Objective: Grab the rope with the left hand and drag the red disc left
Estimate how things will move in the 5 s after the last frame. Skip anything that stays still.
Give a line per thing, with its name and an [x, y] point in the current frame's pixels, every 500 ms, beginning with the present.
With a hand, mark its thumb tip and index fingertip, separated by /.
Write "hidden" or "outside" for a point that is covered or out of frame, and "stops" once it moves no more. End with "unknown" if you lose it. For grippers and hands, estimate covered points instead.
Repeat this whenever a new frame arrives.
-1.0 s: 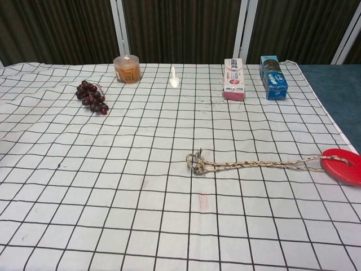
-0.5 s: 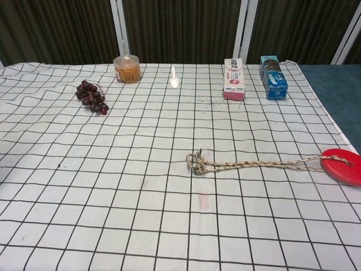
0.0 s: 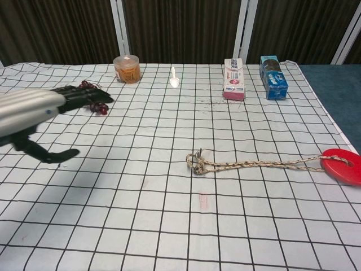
red disc: [346, 167] [346, 167] [346, 167] [346, 167] [345, 167] [344, 167] [323, 168] [195, 162] [60, 151] [22, 148] [19, 147]
beige braided rope: [258, 164] [258, 164] [258, 164] [258, 164] [257, 165] [255, 166] [234, 158] [113, 135] [26, 132] [10, 132] [10, 121]
left robot hand: [78, 151]/[113, 100] [146, 166]/[180, 123] [178, 170]/[211, 133] [186, 171]/[205, 154] [183, 168]/[195, 158] [182, 166]/[187, 162] [157, 149]/[161, 146] [38, 105]/[42, 104] outside outside outside

